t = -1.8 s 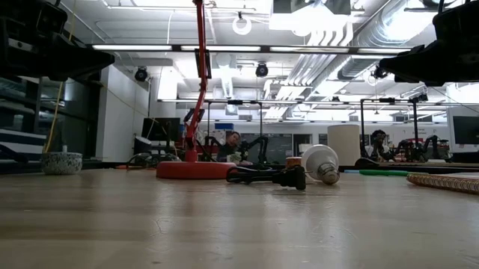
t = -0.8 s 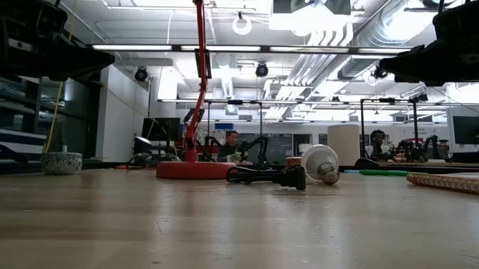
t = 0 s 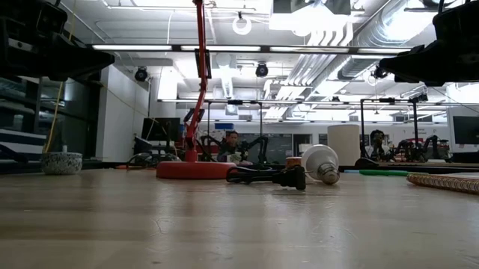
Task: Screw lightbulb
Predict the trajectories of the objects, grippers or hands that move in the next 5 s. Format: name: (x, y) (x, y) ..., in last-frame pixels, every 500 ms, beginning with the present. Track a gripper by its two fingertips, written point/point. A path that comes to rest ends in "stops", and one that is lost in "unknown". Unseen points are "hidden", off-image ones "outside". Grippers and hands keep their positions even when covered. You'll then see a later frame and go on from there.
left gripper: (115, 57)/(115, 61) (115, 57)/(115, 61) (115, 57)/(115, 61) (115, 57)/(115, 61) (112, 27)/(112, 31) outside outside outside (143, 37)/(135, 55) (141, 61)/(132, 77) (139, 69)/(129, 84)
right gripper: (379, 62)/(379, 66) outside outside outside outside outside outside outside (317, 48)/(326, 60) (340, 117)/(366, 130) (343, 127)/(376, 143)

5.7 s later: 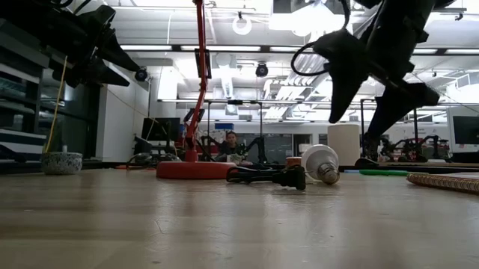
white light bulb: (320, 164) (320, 164) (320, 164) (325, 143) (328, 57) hidden hidden hidden hidden hidden hidden
right gripper: (332, 123)/(367, 141) (314, 147)/(357, 164) (296, 169)/(341, 182) (309, 150)/(338, 161) (314, 61)/(335, 74) outside outside outside outside outside outside

